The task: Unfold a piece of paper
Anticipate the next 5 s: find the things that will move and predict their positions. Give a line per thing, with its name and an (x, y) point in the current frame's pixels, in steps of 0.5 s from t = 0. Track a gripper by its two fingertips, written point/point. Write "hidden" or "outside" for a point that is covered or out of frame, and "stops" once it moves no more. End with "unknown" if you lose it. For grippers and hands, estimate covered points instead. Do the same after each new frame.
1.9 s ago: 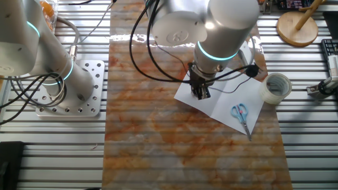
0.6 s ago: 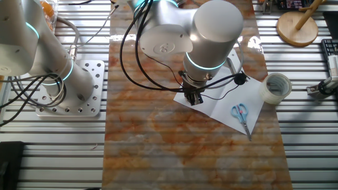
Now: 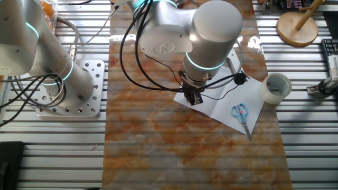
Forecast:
gripper: (188, 98)/(188, 98) (189, 97)/(189, 97) (197, 97)/(197, 97) (203, 98)/(203, 98) (205, 101)/(205, 101) (205, 104)/(205, 104) (206, 105)/(206, 105) (205, 105)/(205, 105) (206, 103)/(206, 103) (205, 99)/(205, 99) (202, 90)/(202, 90)

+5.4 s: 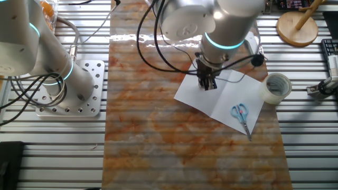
gripper: (202, 86)/(202, 86) (200, 78)/(200, 78) (199, 70)/(199, 70) (198, 63)/(198, 63) (198, 60)/(198, 60) (197, 60)/(197, 60) (198, 62)/(198, 62) (199, 62)/(199, 62) (198, 59)/(198, 59) stops

